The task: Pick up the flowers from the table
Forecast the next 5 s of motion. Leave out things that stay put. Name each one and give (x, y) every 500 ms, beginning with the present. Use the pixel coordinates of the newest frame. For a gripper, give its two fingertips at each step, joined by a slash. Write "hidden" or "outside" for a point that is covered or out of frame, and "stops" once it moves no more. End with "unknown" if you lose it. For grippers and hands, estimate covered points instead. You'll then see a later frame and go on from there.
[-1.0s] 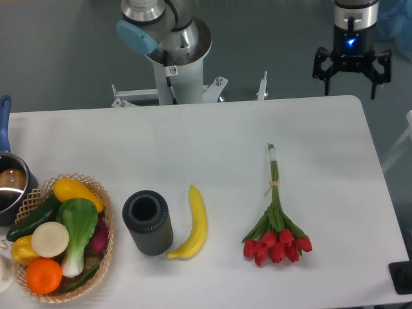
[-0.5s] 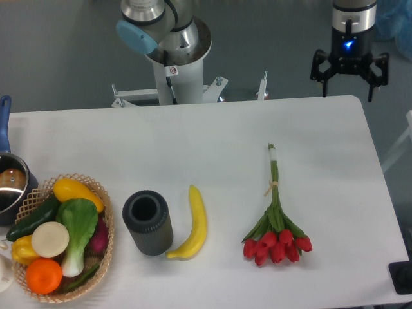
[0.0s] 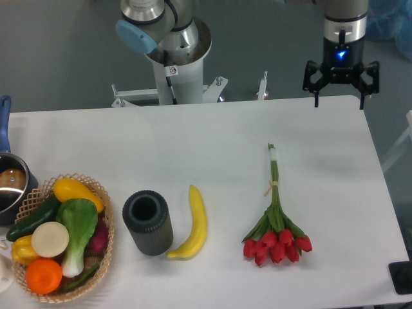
bunch of red tulips: (276, 227) (276, 227) (276, 227) (276, 227) (276, 227) (276, 227) (276, 227) (276, 227) (277, 227) (286, 229) (310, 232)
gripper: (359, 107)/(318, 106) (344, 140)/(304, 140) (317, 182)/(280, 178) (303, 199)/(269, 193) (296, 205)/(264, 195) (293, 208)/(261, 198) (289, 209)/(263, 201) (287, 210)/(266, 203) (283, 209)/(270, 205) (287, 210)/(276, 207) (315, 209)/(302, 205)

